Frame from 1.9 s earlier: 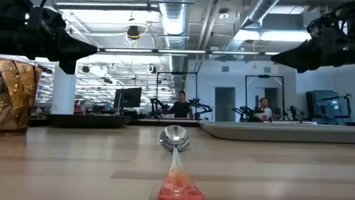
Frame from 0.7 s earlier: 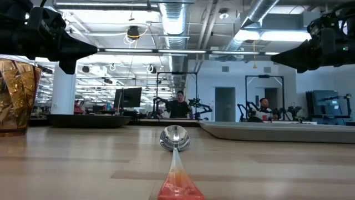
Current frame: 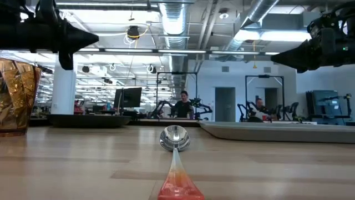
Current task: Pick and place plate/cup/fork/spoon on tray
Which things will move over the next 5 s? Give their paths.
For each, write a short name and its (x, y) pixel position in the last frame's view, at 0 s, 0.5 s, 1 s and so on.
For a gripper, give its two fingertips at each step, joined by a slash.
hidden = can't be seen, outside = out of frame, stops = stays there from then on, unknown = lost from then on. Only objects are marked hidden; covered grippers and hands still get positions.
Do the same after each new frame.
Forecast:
robot's left gripper: (99, 38)/(99, 38) (103, 42)/(103, 42) (136, 31)/(136, 31) (170, 55)/(170, 55) (198, 85)/(203, 82) (198, 111)/(209, 105) (199, 125)/(210, 120) (199, 123)/(200, 123) (199, 118)/(202, 116) (196, 120)/(206, 116) (202, 131)/(211, 127)

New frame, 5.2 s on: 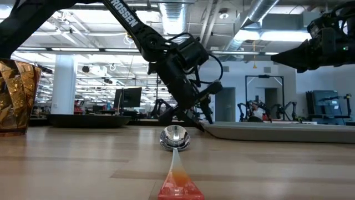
gray plastic tray: (288, 132) (275, 134) (253, 134) (236, 128) (220, 121) (204, 114) (213, 116) (223, 120) (222, 121) (223, 126) (223, 131)
spoon with orange-red handle: (177, 164) (177, 164) (177, 164) (167, 158) (155, 151) (142, 144) (138, 143) stops
robot's left gripper: (205, 131)/(213, 127) (202, 129)/(203, 128) (189, 128)/(190, 128) (182, 106)/(183, 106) (173, 99)/(173, 99) (181, 93)/(182, 92) (189, 99)/(190, 99) (190, 102)/(191, 102) (196, 108)/(196, 108) (194, 108)/(195, 109) (194, 99)/(195, 99)

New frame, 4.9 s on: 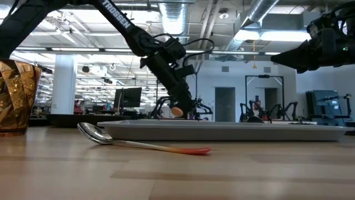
gray plastic tray: (223, 131) (223, 131) (223, 131) (223, 131) (223, 131) (223, 131) (227, 131) (222, 133) (215, 132) (209, 131) (208, 131)
robot's left gripper: (193, 106)/(194, 107) (192, 68)/(192, 68) (190, 63)/(190, 63) (154, 78)/(154, 78) (111, 102)/(120, 99) (111, 114)/(121, 110) (114, 128)/(122, 125) (117, 128)/(119, 128) (112, 129)/(114, 128) (104, 125)/(107, 124) (105, 125)/(108, 124)

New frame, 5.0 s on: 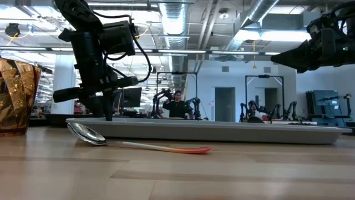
black round plate: (87, 121) (88, 121) (88, 121) (88, 121) (88, 121) (88, 121) (88, 121) (88, 121) (88, 121) (87, 113) (87, 100)
robot's left gripper: (105, 125)/(108, 124) (101, 126)/(108, 125) (113, 113)/(122, 111) (114, 83)/(116, 82) (107, 92)/(107, 92) (103, 110)/(106, 113) (100, 122)/(102, 124) (100, 123)/(100, 123) (87, 122)/(89, 126) (92, 128)/(92, 128) (89, 104)/(89, 104)
robot's right gripper: (271, 59)/(271, 60) (271, 59)/(271, 60) (271, 59)/(271, 60) (272, 50)/(272, 51) (271, 48)/(271, 49) (268, 48)/(268, 49) stops

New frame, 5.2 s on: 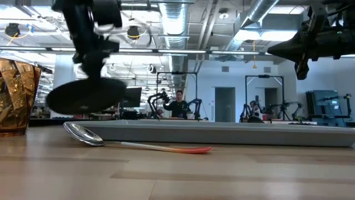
black round plate: (87, 96) (131, 82) (172, 86) (185, 96) (202, 107) (201, 108) (202, 108) (201, 109) (200, 115) (202, 122) (202, 122)
robot's left gripper: (100, 88)/(100, 88) (143, 56)/(143, 56) (188, 64)/(188, 64) (224, 77)/(224, 77) (242, 100)/(242, 100) (241, 104)/(243, 104) (244, 103)/(248, 101) (243, 105)/(244, 105) (253, 121)/(256, 120) (247, 129)/(258, 126) (252, 90)/(262, 85)
robot's right gripper: (268, 49)/(268, 51) (268, 51)/(268, 52) (268, 51)/(268, 52) (268, 54)/(268, 55) stops

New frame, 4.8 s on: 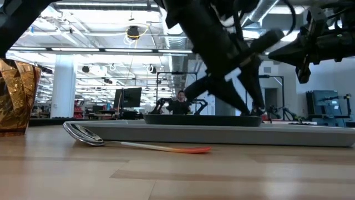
gray plastic tray: (214, 133) (214, 133) (214, 133) (214, 133) (214, 133) (208, 133) (203, 133) stops
black round plate: (202, 122) (202, 122) (202, 122) (202, 122) (202, 122) (199, 122) (195, 122) stops
robot's left gripper: (251, 113)/(262, 108) (241, 55)/(241, 55) (173, 63)/(173, 63) (100, 86)/(100, 86) (94, 108)/(94, 108) (92, 114)/(92, 114) (92, 114)/(92, 114) (93, 111)/(93, 111) (95, 66)/(95, 66) (48, 23)/(48, 23) outside
robot's right gripper: (269, 54)/(268, 57) (274, 72)/(275, 72) (283, 93)/(283, 93) (305, 117)/(305, 117) (296, 130)/(296, 130) (280, 129)/(280, 129) (275, 127)/(275, 127) (281, 115)/(281, 115) (264, 95)/(265, 95) (258, 91)/(259, 91) (247, 55)/(247, 56)

